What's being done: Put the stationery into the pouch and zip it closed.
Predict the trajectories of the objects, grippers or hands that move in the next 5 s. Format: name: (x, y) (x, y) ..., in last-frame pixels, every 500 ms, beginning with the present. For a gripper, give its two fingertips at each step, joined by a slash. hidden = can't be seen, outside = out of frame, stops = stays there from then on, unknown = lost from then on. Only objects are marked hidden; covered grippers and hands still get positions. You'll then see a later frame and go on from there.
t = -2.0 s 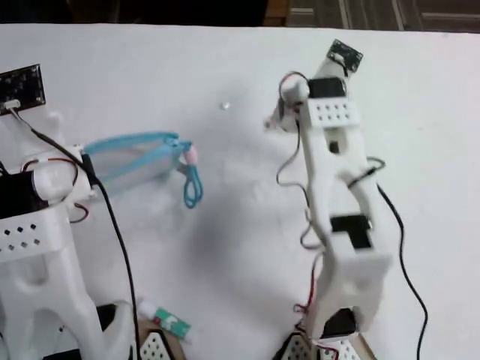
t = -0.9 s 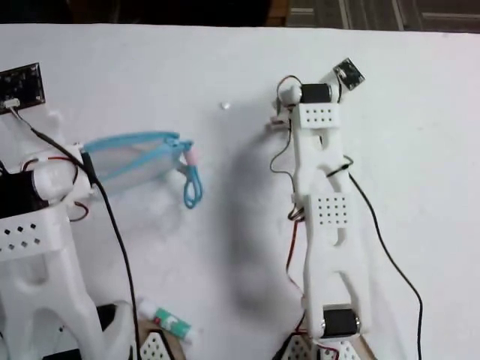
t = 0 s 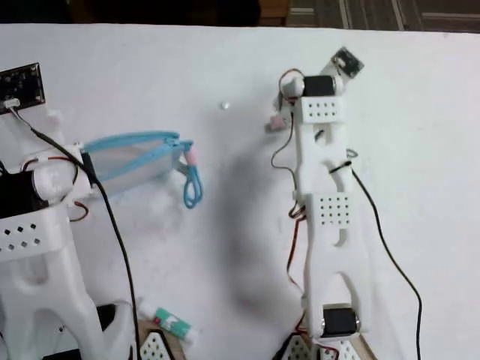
pink eraser: (288, 121) (289, 116) (289, 116) (289, 140) (289, 164) (289, 164) (288, 164) (283, 160) (281, 137) (280, 113) (195, 112)
right gripper: (290, 115)/(317, 135) (295, 113)/(313, 130) (295, 113)/(317, 131) (290, 131)/(317, 141) (284, 148)/(317, 151) (294, 150)/(327, 139) (290, 166)/(312, 143) (280, 167)/(295, 149) (275, 144)/(293, 131) (270, 120)/(291, 113) (184, 113)/(207, 107)

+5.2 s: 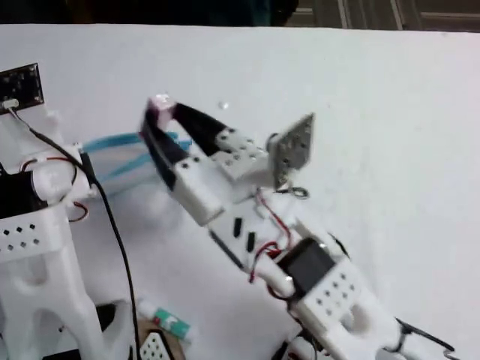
pink eraser: (161, 112) (150, 127) (142, 139) hidden hidden hidden hidden hidden hidden hidden hidden
green and white glue stick: (167, 320) (167, 320) (167, 320) (167, 320) (167, 320) hidden hidden hidden hidden hidden (267, 226)
right gripper: (149, 110)/(174, 105) (139, 125)/(163, 121) (138, 146)/(166, 141) (174, 201)/(219, 188) (208, 281)/(238, 257) (194, 298)/(219, 276) (180, 316)/(199, 294) (177, 319)/(193, 299) (221, 264)/(238, 250) (254, 218)/(273, 208) (250, 209)/(269, 201)

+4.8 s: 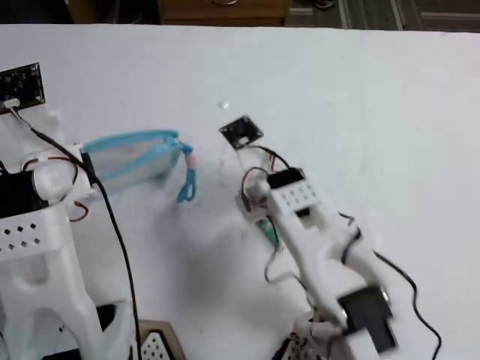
green and white glue stick: (266, 227) (269, 225) (266, 189) (249, 161) (169, 124) (124, 119) (128, 138) (122, 156) (120, 164) (118, 164) (115, 165)
right gripper: (250, 209)/(268, 200) (252, 209)/(271, 201) (251, 186)/(273, 178) (234, 159)/(258, 149) (148, 118)/(175, 101) (105, 115)/(129, 98) (133, 137)/(154, 120) (192, 160)/(215, 150) (196, 189)/(221, 179) (189, 179)/(210, 173) (216, 152)/(227, 149)

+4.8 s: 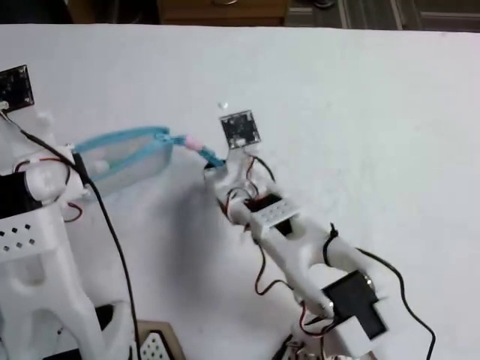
clear pouch with blue zipper: (124, 159) (124, 159) (127, 154) (130, 150) (126, 140) (129, 129) (141, 128) (146, 132) (145, 134) stops
green and white glue stick: (115, 165) (115, 165) (120, 158) (125, 151) hidden hidden hidden hidden hidden hidden hidden
left gripper: (73, 153)/(78, 158) (73, 153)/(78, 158) (81, 143)/(86, 148) (89, 132)/(94, 137) (79, 111)/(99, 109) (75, 76)/(106, 73) (79, 50)/(117, 47) (51, 74)/(99, 63) (114, 136)/(162, 131) (139, 135)/(187, 127) (144, 132)/(164, 129)
right gripper: (210, 164)/(221, 160) (225, 134)/(236, 131) (213, 98)/(224, 93) (201, 61)/(211, 55) (201, 85)/(211, 78) (197, 63)/(207, 57) (180, 13)/(190, 6) (169, 3)/(179, 1) stops

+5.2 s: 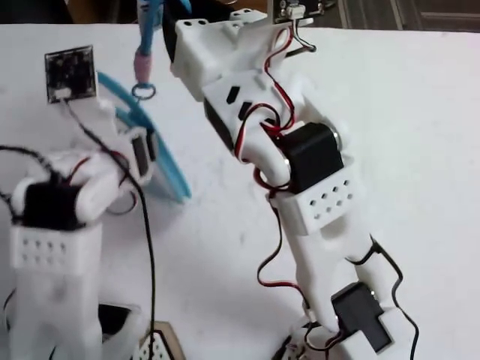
clear pouch with blue zipper: (140, 137) (157, 128) (143, 130) (102, 147) (101, 166) (90, 157) (116, 176) (127, 184) (126, 177) (123, 165) (120, 154)
green and white glue stick: hidden (149, 144) hidden hidden hidden hidden (135, 191) (137, 189) hidden hidden hidden
left gripper: (145, 131)/(152, 132) (106, 150)/(113, 148) (112, 149)/(156, 148) (79, 157)/(133, 131) (84, 157)/(107, 151) (77, 156)/(84, 155) (90, 164)/(102, 163) (88, 173)/(104, 172) (87, 165)/(103, 165) (92, 147)/(106, 147) (97, 129)/(109, 129)
right gripper: (167, 2)/(177, 0) (166, 2)/(176, 0) (141, 9)/(152, 2) (83, 23)/(93, 17) (79, 29)/(89, 23) (85, 25)/(96, 19) (156, 7)/(166, 5) (220, 0)/(230, 0) (247, 32)/(256, 31) (252, 86)/(261, 83) (257, 139)/(266, 134)

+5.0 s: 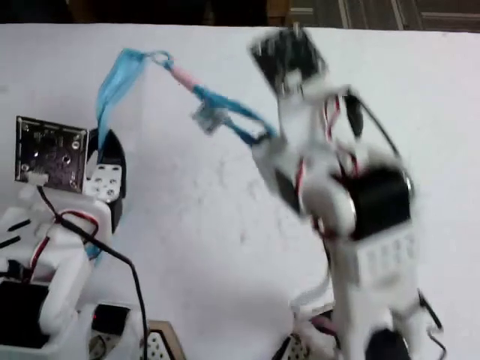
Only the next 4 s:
clear pouch with blue zipper: (120, 154) (205, 164) (223, 153) stops
green and white glue stick: hidden (198, 171) (252, 141) (252, 158) stops
left gripper: (97, 129)/(109, 129) (112, 151)/(152, 155) (93, 164)/(102, 167) (101, 194)/(110, 195) (113, 215)/(121, 216) stops
right gripper: (257, 139)/(266, 134) (286, 203)/(317, 192) (288, 219)/(303, 214) (289, 250)/(299, 247) stops

